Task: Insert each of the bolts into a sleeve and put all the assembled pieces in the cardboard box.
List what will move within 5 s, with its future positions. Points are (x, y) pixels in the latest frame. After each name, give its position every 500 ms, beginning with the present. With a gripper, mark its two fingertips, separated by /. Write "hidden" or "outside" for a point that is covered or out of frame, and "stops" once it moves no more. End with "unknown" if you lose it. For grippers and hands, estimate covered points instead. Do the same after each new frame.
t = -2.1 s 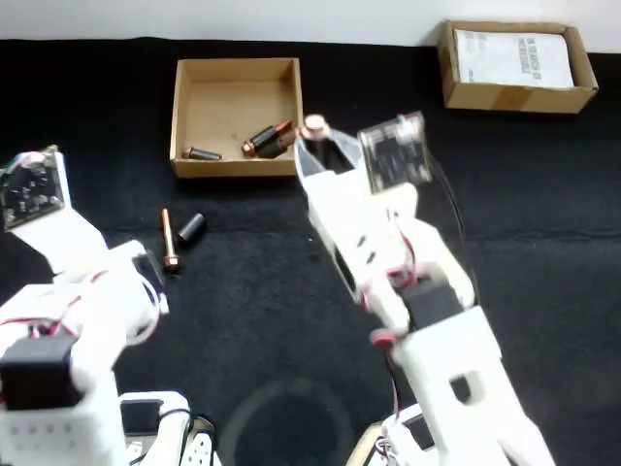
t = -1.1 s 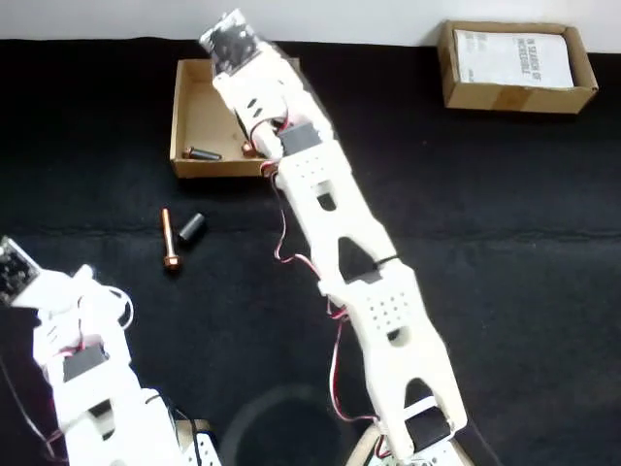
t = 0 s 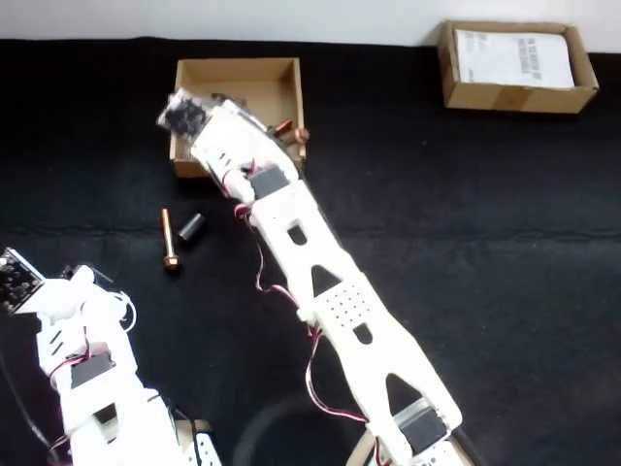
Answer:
left gripper: (68, 270)/(80, 267) (68, 269)/(80, 266) (68, 269)/(80, 266) (68, 269)/(80, 266) (68, 269)/(80, 266) (68, 269)/(80, 266) (68, 269)/(80, 266) (68, 269)/(80, 266) (71, 273)/(83, 270) (79, 284)/(91, 279) (87, 294)/(100, 288)
right gripper: (202, 113)/(217, 97) (194, 135)/(218, 125) (188, 159)/(219, 154) (186, 193)/(217, 191) (183, 219)/(213, 219) (182, 227)/(207, 231) (188, 226)/(208, 231) (215, 187)/(233, 191) (304, 138)/(320, 141) (458, 136)/(471, 140) (613, 134)/(619, 139)

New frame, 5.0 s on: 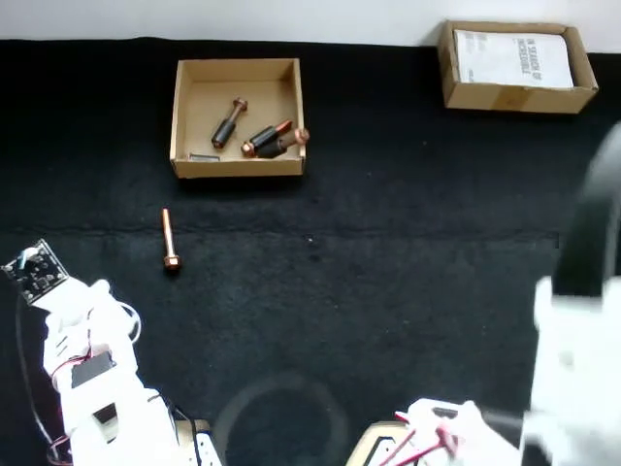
copper bolt: (169, 241) (169, 241) (169, 241) (169, 241) (169, 241) (169, 241) (169, 241) (169, 241) (189, 232) (216, 218) (221, 209)
black sleeve: hidden hidden hidden (538, 332) (514, 321) (511, 319) (508, 317) (507, 309) (510, 306) (510, 306) (501, 305)
left gripper: (87, 294)/(100, 288) (101, 284)/(116, 278) (114, 273)/(131, 268) (133, 259)/(149, 254) (141, 243)/(156, 238) (124, 233)/(144, 227) (112, 227)/(138, 219) (146, 244)/(171, 232) (168, 250)/(189, 232) (205, 237)/(225, 215) (207, 230)/(223, 206)
right gripper: (613, 134)/(619, 139) (584, 207)/(602, 214) (554, 280)/(584, 288) (522, 317)/(557, 327) (500, 308)/(532, 316) (496, 305)/(529, 314) (494, 302)/(526, 312) (493, 293)/(524, 303) (496, 290)/(528, 301) (496, 290)/(528, 301) (487, 290)/(518, 299)

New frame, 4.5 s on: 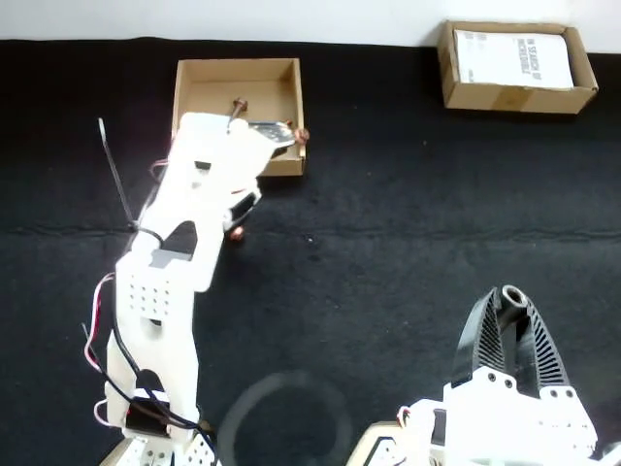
copper bolt: (216, 218) (221, 209) (224, 203) (224, 203) (224, 203) hidden hidden hidden (164, 158) (218, 182) (285, 212)
black sleeve: (510, 306) (501, 305) (493, 300) (492, 290) (498, 283) (498, 283) (499, 282) (498, 242) (416, 224) (350, 247) (292, 279)
left gripper: (205, 237)/(225, 215) (207, 230)/(223, 206) (210, 224)/(220, 200) (213, 222)/(220, 197) (218, 218)/(223, 196) (223, 215)/(227, 199) (228, 213)/(231, 202) (213, 168)/(222, 169) (169, 153)/(182, 157) (210, 169)/(226, 175) (273, 190)/(293, 200)
right gripper: (496, 290)/(528, 301) (487, 290)/(518, 299) (479, 286)/(508, 295) (478, 276)/(507, 285) (484, 269)/(513, 277) (484, 268)/(514, 277) (484, 268)/(514, 277) (485, 226)/(513, 233) (400, 212)/(428, 210) (332, 238)/(357, 230) (275, 273)/(295, 261)

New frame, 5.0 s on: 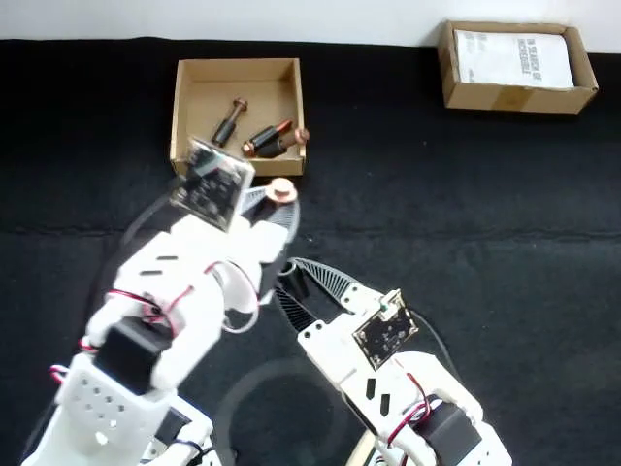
copper bolt: (285, 212) (287, 201) (288, 191) (292, 194) (298, 200) (307, 210) (308, 237) (308, 204) (309, 154) (310, 104) (272, 44)
black sleeve: (292, 279) (303, 264) (313, 249) (315, 246) (314, 246) (313, 246) (309, 249) (309, 210) (310, 162) (311, 113) (274, 50)
left gripper: (273, 190)/(293, 200) (273, 178)/(295, 189) (274, 166)/(297, 178) (277, 169)/(301, 179) (281, 175)/(304, 184) (293, 190)/(316, 198) (287, 230)/(326, 246) (246, 259)/(281, 272) (196, 284)/(222, 290) (146, 309)/(163, 309) (142, 287)/(157, 287)
right gripper: (275, 273)/(295, 261) (287, 258)/(308, 247) (298, 244)/(321, 232) (300, 241)/(321, 229) (298, 241)/(319, 229) (298, 242)/(320, 231) (296, 243)/(319, 233) (294, 203)/(319, 192) (293, 151)/(319, 142) (292, 100)/(319, 91) (254, 44)/(280, 36)

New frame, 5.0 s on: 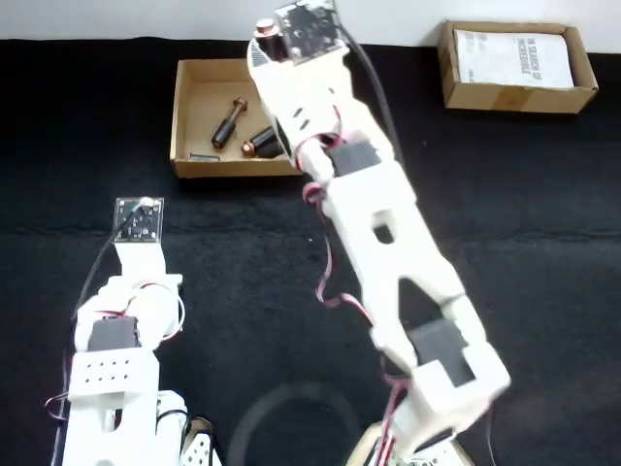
black sleeve: (223, 133) (223, 133) (213, 134) stops
copper bolt: (272, 44) hidden hidden (208, 105) stops
black sleeve: (274, 50) hidden hidden (232, 137) stops
left gripper: (142, 287)/(157, 287) (142, 264)/(160, 264) (142, 261)/(160, 261) (142, 261)/(160, 261) (142, 261)/(160, 261) (142, 261)/(160, 261) (142, 261)/(160, 261) (141, 262)/(159, 262) (145, 278)/(162, 278) (148, 294)/(164, 294) (152, 310)/(166, 310)
right gripper: (254, 44)/(280, 36) (229, 94)/(248, 84) (209, 84)/(231, 51) (213, 73)/(252, 51) (243, 67)/(291, 50) (278, 63)/(335, 48) (337, 120)/(400, 96) (382, 273)/(438, 247) (383, 289)/(423, 272) (384, 305)/(409, 297) (385, 320)/(397, 318)

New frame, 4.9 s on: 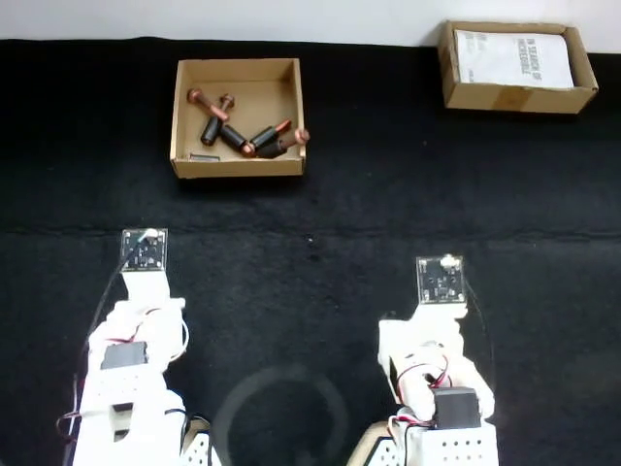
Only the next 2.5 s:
left gripper: (151, 307)/(166, 307) (152, 325)/(166, 325) (153, 344)/(166, 344) stops
right gripper: (384, 318)/(397, 317) (387, 327)/(400, 325) (390, 335)/(403, 333) stops

